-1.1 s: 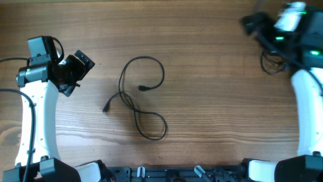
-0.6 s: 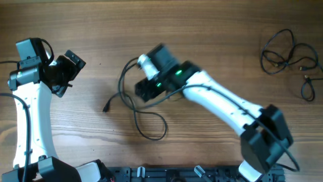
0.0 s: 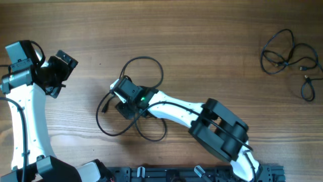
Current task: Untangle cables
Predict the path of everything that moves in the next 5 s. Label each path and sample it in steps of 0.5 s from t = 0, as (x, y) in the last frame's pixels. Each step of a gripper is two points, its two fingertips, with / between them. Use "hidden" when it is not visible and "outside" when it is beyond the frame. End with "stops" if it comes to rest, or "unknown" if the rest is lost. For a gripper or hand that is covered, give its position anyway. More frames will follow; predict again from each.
black cable: (139, 98) (146, 83) (187, 45) (243, 19) (281, 23) (295, 31) stops
robot's left gripper: (62, 83)/(76, 61) (64, 83)/(77, 61) (83, 78)/(101, 60) (99, 75)/(118, 60) (115, 74)/(136, 62) (121, 73)/(143, 63) stops
robot's right gripper: (120, 110)/(128, 101) (124, 98)/(125, 97) (180, 30)/(180, 29) outside outside outside (228, 2)/(254, 7) (234, 57)/(263, 64) (235, 46)/(268, 39) (231, 91)/(262, 84) (225, 97)/(252, 90)

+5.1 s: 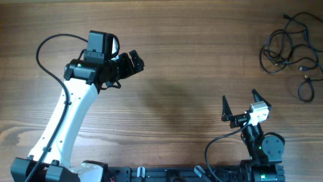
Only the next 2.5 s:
robot's left gripper: (121, 73)/(143, 63) (120, 73)/(142, 63) (87, 66)/(114, 66) (88, 92)/(115, 94) (90, 96)/(116, 97) (90, 96)/(116, 97)

